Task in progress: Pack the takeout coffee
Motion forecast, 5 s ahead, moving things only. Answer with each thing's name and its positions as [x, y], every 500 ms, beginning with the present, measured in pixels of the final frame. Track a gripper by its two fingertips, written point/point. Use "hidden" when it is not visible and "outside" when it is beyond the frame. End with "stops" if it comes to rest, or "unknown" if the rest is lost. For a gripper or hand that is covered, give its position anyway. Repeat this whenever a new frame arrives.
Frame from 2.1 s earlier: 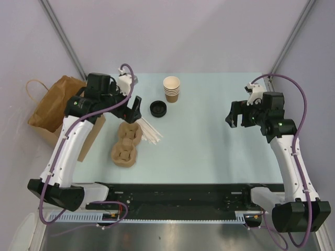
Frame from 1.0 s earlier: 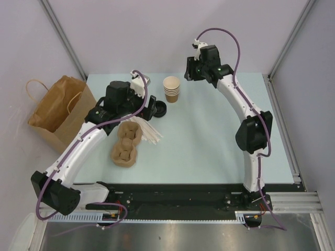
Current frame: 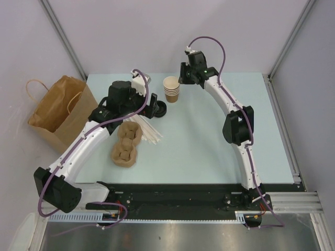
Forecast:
brown paper cup: [171, 86] [171, 86] [171, 86] [171, 86] [171, 81] [177, 79] [189, 87] [192, 122] [184, 145] [183, 150] [184, 151]
robot's left gripper: [141, 99]/[158, 107] [142, 99]/[158, 107] [142, 100]/[158, 108] [143, 100]/[159, 108] [142, 100]/[159, 107] [142, 98]/[159, 105] [135, 96]/[152, 105] [125, 107]/[143, 114] [130, 116]/[147, 122] [132, 114]/[148, 121] [133, 115]/[149, 120]
robot's right gripper: [179, 82]/[183, 82] [179, 81]/[181, 82] [179, 82]/[179, 82] [179, 81]/[179, 81] [179, 77]/[179, 77] [182, 63]/[182, 63] [200, 70]/[200, 70] [200, 116]/[200, 116] [188, 138]/[188, 138] [188, 141]/[188, 141] [185, 144]/[192, 139]

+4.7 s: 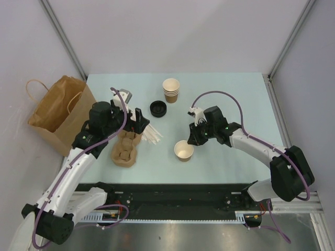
robot's left gripper: [132, 114]/[149, 120] [134, 111]/[150, 117] [147, 94]/[158, 102] [157, 106]/[163, 111] [161, 107]/[166, 111] [162, 110]/[165, 113] [163, 112]/[164, 113] [164, 111]/[164, 111] [164, 109]/[164, 109] [167, 117]/[167, 117] [161, 117]/[161, 117]
robot's right gripper: [188, 142]/[189, 142] [185, 140]/[197, 134] [192, 117]/[205, 111] [200, 110]/[214, 108] [199, 111]/[212, 109] [198, 112]/[212, 110] [198, 112]/[212, 110] [198, 112]/[211, 111] [198, 112]/[211, 110] [211, 110]/[223, 98] [203, 119]/[211, 100]

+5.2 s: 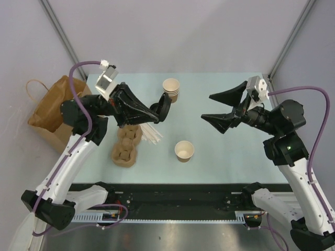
black plastic lid: [164, 107] [163, 114] [165, 117] [166, 117] [166, 118] [167, 118] [172, 117] [182, 130] [189, 139] [184, 144] [184, 147]
robot's left gripper: [159, 117]/[159, 117] [156, 126]/[156, 126] [156, 129]/[156, 129] [157, 130]/[157, 130] [157, 131]/[157, 131] [159, 131]/[158, 132] [152, 106]/[148, 129] [134, 97]/[147, 102] [135, 110]/[149, 110] stops
robot's right gripper: [202, 114]/[209, 96] [194, 107]/[199, 91] [186, 110]/[191, 96] [176, 113]/[179, 101] [172, 112]/[174, 104] [172, 108]/[172, 108] [180, 106]/[180, 106] [186, 121]/[186, 121] [193, 133]/[193, 133] [187, 136]/[187, 136] [188, 139]/[188, 139]

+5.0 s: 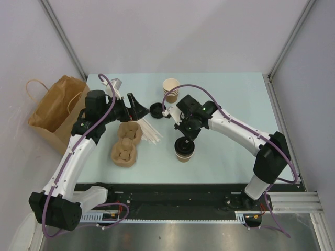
robot's left gripper: [135, 112]/[148, 110] [135, 111]/[148, 110] [135, 111]/[149, 110] [135, 111]/[149, 110] [135, 111]/[149, 110] [141, 109]/[153, 111] [178, 139]/[179, 140] [185, 146]/[185, 146] [185, 149]/[185, 149] stops
robot's right gripper: [188, 139]/[188, 139] [188, 139]/[188, 139] [188, 141]/[188, 141] [188, 142]/[188, 142] [186, 145]/[189, 140] [189, 138]/[193, 131] [193, 139]/[193, 139] [187, 146]/[187, 146] [186, 149]/[186, 149] stops

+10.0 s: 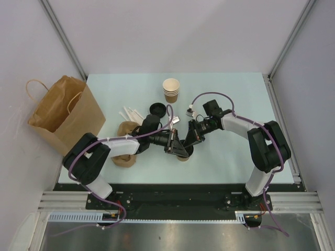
brown paper cup: [184, 151] [184, 151] [184, 151] [184, 151] [184, 151] [184, 151] [184, 151] [184, 151] [192, 140] [224, 113] [243, 105]
black plastic lid: [184, 149] [184, 149] [184, 149] [184, 149] [184, 149] [184, 149] [184, 149] [184, 149] [193, 138] [226, 110] [245, 101]
robot's left gripper: [188, 155]/[188, 155] [186, 155]/[186, 155] [186, 150]/[187, 150] [159, 120]/[166, 127] [143, 124]/[153, 133] [144, 124]/[154, 133] [144, 124]/[154, 133] stops
robot's right gripper: [183, 147]/[183, 147] [183, 147]/[183, 147] [180, 142]/[182, 143] [182, 133]/[192, 127] [179, 149]/[190, 136] [178, 153]/[188, 140] [178, 153]/[188, 140] [179, 153]/[187, 142] [185, 145]/[193, 135] [222, 104]/[234, 100] [241, 100]/[253, 99]

